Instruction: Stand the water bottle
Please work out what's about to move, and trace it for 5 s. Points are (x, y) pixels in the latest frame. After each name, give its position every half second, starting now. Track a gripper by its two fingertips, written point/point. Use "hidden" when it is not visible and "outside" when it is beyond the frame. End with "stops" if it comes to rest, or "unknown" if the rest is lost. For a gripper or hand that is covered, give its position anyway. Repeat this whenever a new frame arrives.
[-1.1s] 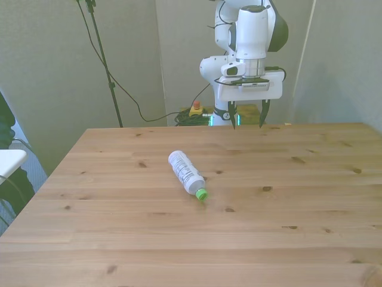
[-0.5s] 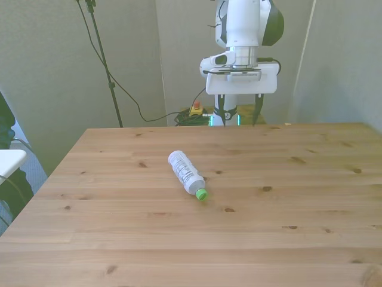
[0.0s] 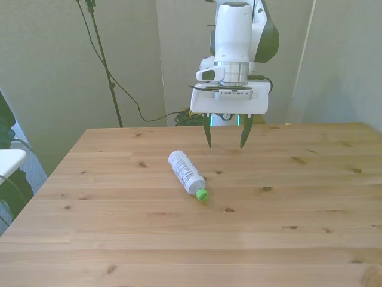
water bottle with green cap: (187, 174) (187, 174) (187, 174) (187, 174) (187, 174) (187, 174) (191, 180) (212, 204) (211, 205) (215, 204) (216, 202)
gripper: (211, 145)/(240, 145) (198, 166)/(228, 167) (190, 192)/(219, 191) (187, 197)/(217, 197) (193, 201)/(212, 201) (195, 201)/(206, 201) (191, 195)/(201, 196) (204, 179)/(216, 181) (203, 180)/(215, 182) (208, 179)/(220, 181) (204, 177)/(225, 180)

